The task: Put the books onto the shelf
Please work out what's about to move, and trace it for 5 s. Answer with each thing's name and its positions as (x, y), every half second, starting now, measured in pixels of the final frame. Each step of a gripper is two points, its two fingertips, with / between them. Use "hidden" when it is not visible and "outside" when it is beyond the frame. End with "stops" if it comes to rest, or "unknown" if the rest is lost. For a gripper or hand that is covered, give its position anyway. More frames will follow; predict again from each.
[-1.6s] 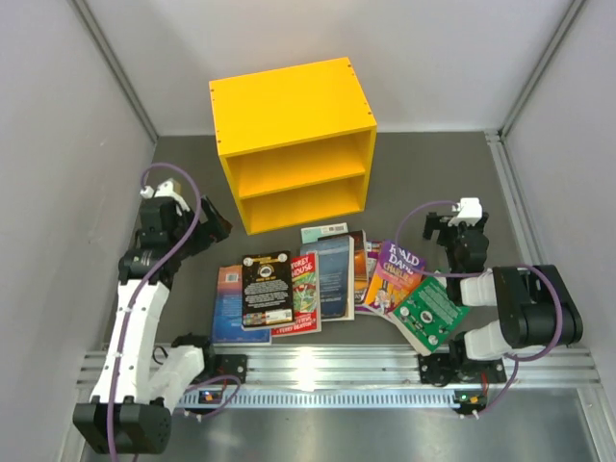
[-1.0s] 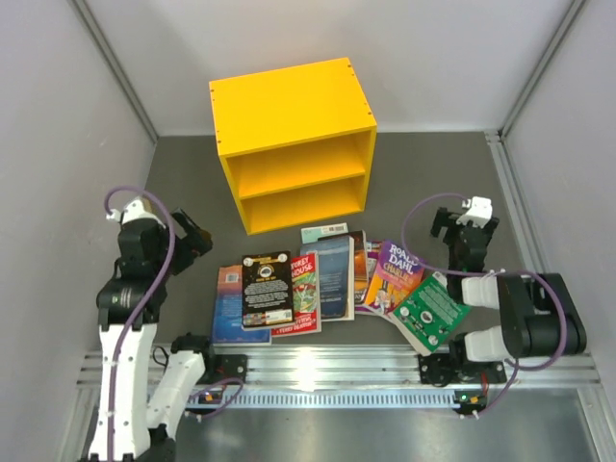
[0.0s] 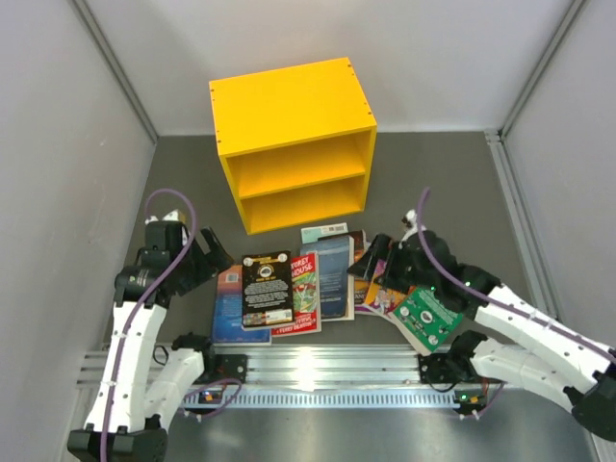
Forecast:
orange and purple Roald Dahl book: (395, 279) (392, 286) (389, 292) (389, 294) (389, 294) (405, 303) (400, 291) (370, 234) (325, 162) (293, 141) (306, 161)
dark navy book: (326, 279) (319, 278) (312, 277) stops
robot's left gripper: (203, 280)/(233, 263) (204, 281)/(235, 266) (201, 282)/(233, 269) (200, 282)/(233, 269) (201, 282)/(234, 270) (201, 282)/(234, 270) (205, 278)/(238, 267) (229, 259)/(257, 250) (239, 244)/(265, 235) (257, 208)/(275, 201) (270, 204)/(276, 203)
robot's right gripper: (349, 270)/(374, 279) (335, 297)/(363, 308) (312, 298)/(342, 307) (377, 254)/(407, 268) (373, 259)/(404, 267) (380, 274)/(391, 275) (391, 275)/(392, 276) (383, 218)/(384, 218) (337, 139)/(338, 139) (315, 126)/(316, 127) (335, 134)/(335, 134)

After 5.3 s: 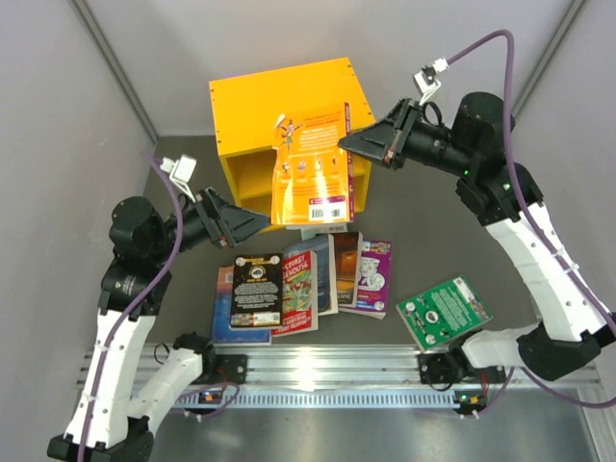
yellow shelf: (294, 142) (294, 142) (293, 140) (289, 136) (281, 132) stops
orange and purple Roald Dahl book: (313, 166) (313, 205) (288, 191) (267, 176) (261, 174) (266, 174) (265, 173) (260, 172) (262, 169) (259, 170) (260, 159)
robot's left gripper: (261, 217)/(272, 217) (238, 237)/(259, 233) (233, 247)/(257, 241) (227, 248)/(253, 242) (229, 248)/(255, 241) (233, 246)/(256, 242) (248, 250)/(266, 249) (262, 241)/(275, 240) (264, 218)/(277, 215) (257, 214)/(271, 209) (246, 166)/(260, 159)
robot's right gripper: (341, 142)/(341, 142) (337, 190)/(338, 191) (312, 172)/(313, 173) (286, 155)/(286, 156) (279, 140)/(281, 159) (287, 141)/(293, 165) (280, 137)/(286, 162) (262, 140)/(269, 165) (258, 142)/(267, 167) (258, 146)/(264, 173) (260, 136)/(259, 166)

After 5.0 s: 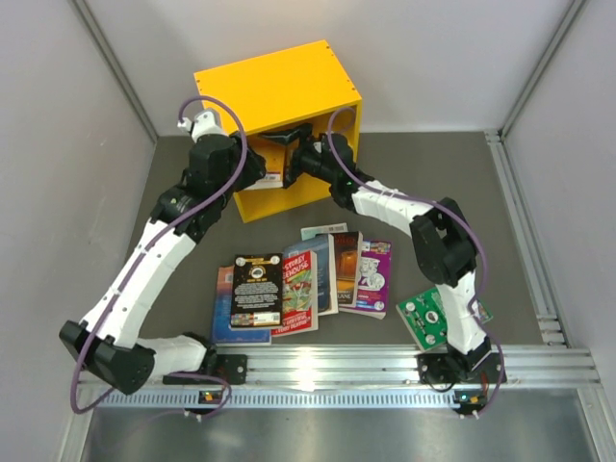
orange and purple Roald Dahl book: (260, 159) (261, 157) (263, 157) (271, 155) (275, 149) (272, 142) (270, 141) (270, 141) (258, 141) (252, 138) (251, 138)
robot's left gripper: (247, 166)/(261, 159) (256, 194)/(262, 192) (281, 206)/(287, 205) (285, 195)/(289, 194) (282, 191)/(286, 189) (283, 178)/(288, 176) (238, 145)/(255, 135) (189, 225)/(214, 211) (175, 243)/(200, 228) (174, 243)/(199, 228) (181, 252)/(206, 239)
robot's right gripper: (260, 136)/(259, 166) (262, 136)/(262, 166) (263, 137)/(263, 167) (273, 149)/(279, 178) (295, 163)/(317, 186) (322, 168)/(345, 185) (314, 149)/(321, 157) (297, 139)/(304, 147) (276, 131)/(282, 139) (264, 117)/(274, 131) (303, 147)/(319, 161)

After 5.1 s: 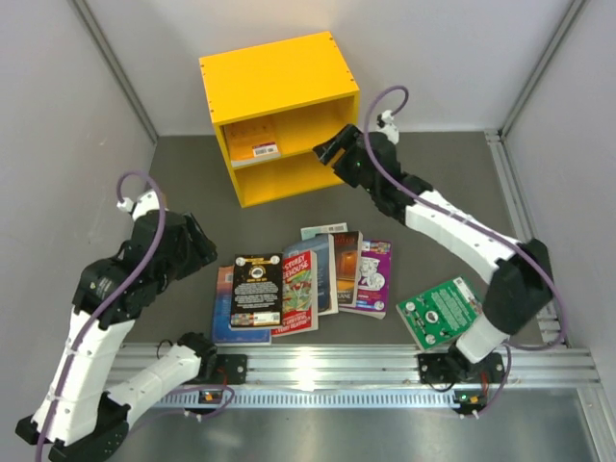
dark navy book: (311, 276) (309, 280) (307, 283) (306, 285) (311, 280) (344, 212) (346, 210) (347, 210) (348, 210) (353, 209) (373, 192)
red Treehouse book: (293, 294) (291, 295) (289, 297) (288, 297) (292, 290) (325, 208) (327, 206) (328, 205) (329, 205) (327, 202) (324, 203)
brown Edward Tulane book: (336, 269) (336, 269) (336, 269) (336, 268) (336, 268) (356, 258) stops
purple book: (365, 278) (365, 278) (365, 278) (365, 278) (365, 278) (378, 277) stops
robot's left gripper: (188, 258)/(213, 246) (210, 258)/(234, 248) (209, 261)/(232, 251) (202, 272)/(226, 263) (198, 273)/(221, 263) (204, 265)/(227, 255) (212, 261)/(234, 251) (202, 263)/(226, 253) (194, 267)/(218, 256) (197, 257)/(222, 248) (223, 226)/(249, 220)
robot's right gripper: (315, 150)/(333, 164) (313, 291)/(344, 293) (295, 324)/(327, 325) (290, 325)/(312, 330) (302, 314)/(308, 315) (340, 248)/(372, 254) (368, 223)/(398, 235) (363, 208)/(387, 224) (362, 216)/(369, 223) (374, 205)/(377, 207) (402, 192)/(406, 194)

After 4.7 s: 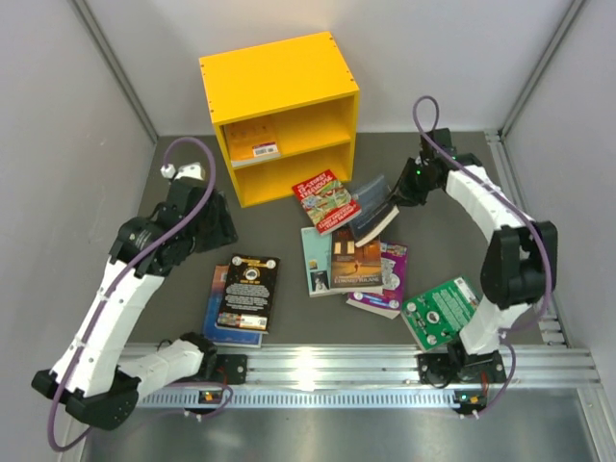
dark navy book: (370, 211) (376, 175) (348, 161) (319, 147) (308, 136) (310, 129) stops
robot's left gripper: (207, 238)/(232, 232) (243, 214)/(269, 209) (262, 216)/(285, 209) (235, 242)/(259, 235) (241, 240)/(267, 234) (260, 233)/(285, 228) (261, 229)/(286, 224) (214, 223)/(243, 217) (175, 264)/(201, 251) (171, 271)/(195, 255) (185, 268)/(211, 254)
robot's right gripper: (388, 201)/(392, 203) (397, 168)/(400, 170) (353, 171)/(354, 173) (334, 144)/(336, 147) (331, 125)/(332, 128) (328, 116)/(336, 138) (380, 120)/(390, 136) (296, 181)/(296, 181) (277, 164)/(277, 164) (293, 149)/(293, 149) (273, 155)/(273, 155)

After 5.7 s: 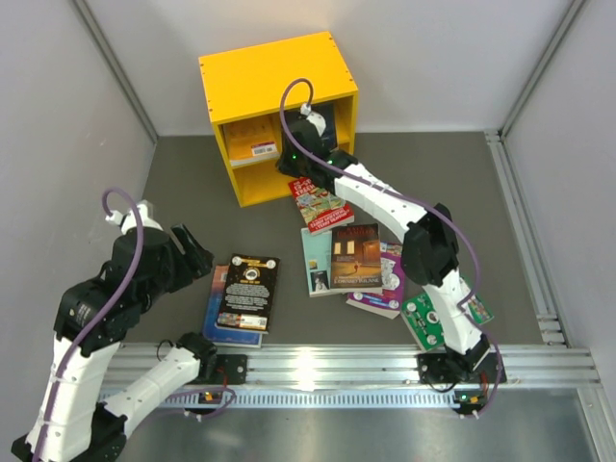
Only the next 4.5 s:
yellow shelf: (278, 116) (278, 116) (278, 116) (278, 117) (278, 117) (278, 117) (278, 117) (278, 117) (280, 119) (294, 132)
orange and purple Roald Dahl book: (250, 137) (250, 136) (250, 135) (250, 138) (250, 138) (250, 138) (250, 138) (250, 138) (252, 140) (266, 155)
dark navy book: (310, 127) (313, 123) (312, 119) (315, 122) (317, 123) (317, 123) (317, 123) (317, 123) (319, 125) (333, 140)
robot's left gripper: (185, 268)/(211, 255) (187, 268)/(214, 256) (188, 266)/(216, 255) (189, 269)/(217, 258) (203, 266)/(229, 256) (186, 272)/(212, 259) (181, 272)/(208, 259) (186, 269)/(213, 258) (184, 271)/(211, 259) (186, 275)/(213, 263)
robot's right gripper: (278, 165)/(278, 165) (290, 161)/(290, 161) (308, 153)/(308, 153) (314, 174)/(315, 175) (292, 124)/(308, 139) (282, 78)/(299, 102) (285, 110)/(302, 133) (280, 87)/(292, 112) (286, 96)/(286, 98) (299, 107)/(300, 110)

